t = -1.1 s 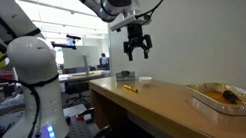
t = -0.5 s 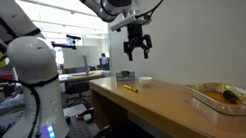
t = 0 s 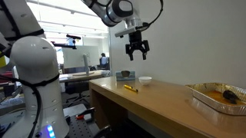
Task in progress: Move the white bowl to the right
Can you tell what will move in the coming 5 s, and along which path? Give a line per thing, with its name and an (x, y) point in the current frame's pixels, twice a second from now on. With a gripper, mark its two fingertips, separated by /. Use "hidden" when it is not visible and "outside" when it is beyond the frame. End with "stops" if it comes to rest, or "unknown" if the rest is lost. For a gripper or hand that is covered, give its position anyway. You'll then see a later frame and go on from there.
white bowl: (145, 81) (145, 81) (145, 81) (145, 81) (145, 81) (144, 81) (144, 80) (151, 81) (154, 83) (156, 85) (154, 87)
gripper: (145, 60)/(133, 61) (145, 68)/(136, 66) (148, 76)/(140, 72) (151, 80)/(143, 76) (151, 82)/(144, 78) (149, 82)/(146, 81) (149, 81)/(149, 81) (159, 79)/(158, 79) (164, 85)/(163, 85) (165, 87)/(164, 87) (162, 89)/(161, 89)

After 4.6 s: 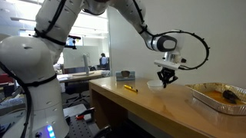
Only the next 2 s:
gripper: (165, 88)/(164, 87) (162, 90)/(161, 89) (163, 89)/(158, 87) (163, 82)/(151, 78) (152, 73)/(141, 71)

